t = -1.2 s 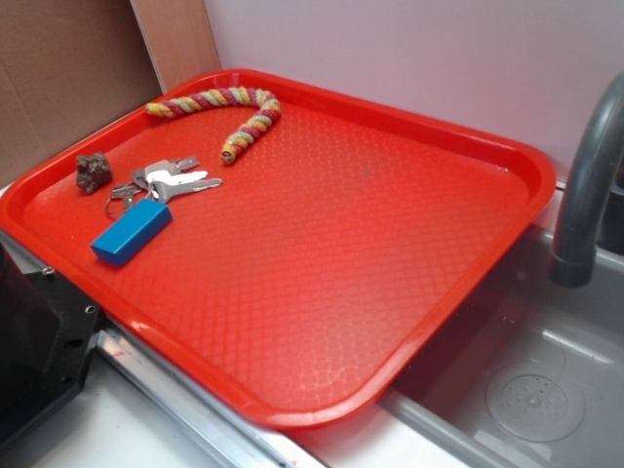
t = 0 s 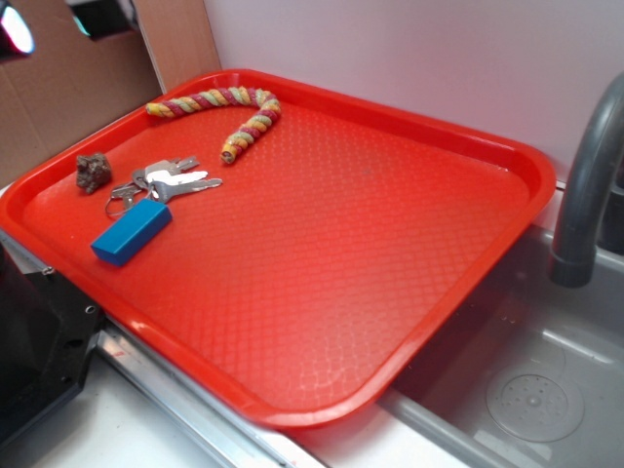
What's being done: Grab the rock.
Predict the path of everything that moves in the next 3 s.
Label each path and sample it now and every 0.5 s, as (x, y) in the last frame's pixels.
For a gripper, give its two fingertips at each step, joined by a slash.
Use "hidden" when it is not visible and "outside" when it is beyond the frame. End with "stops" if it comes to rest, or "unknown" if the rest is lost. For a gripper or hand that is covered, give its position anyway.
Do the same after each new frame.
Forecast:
brown rock: (94, 173) (94, 173) (94, 173) (93, 173) (88, 176) (95, 112) (110, 2)
robot's right gripper: (29, 59)/(114, 39) (63, 91)/(137, 72) (55, 125)/(126, 112) (59, 174)/(126, 164) (68, 178)/(116, 169) (81, 128)/(128, 121) outside

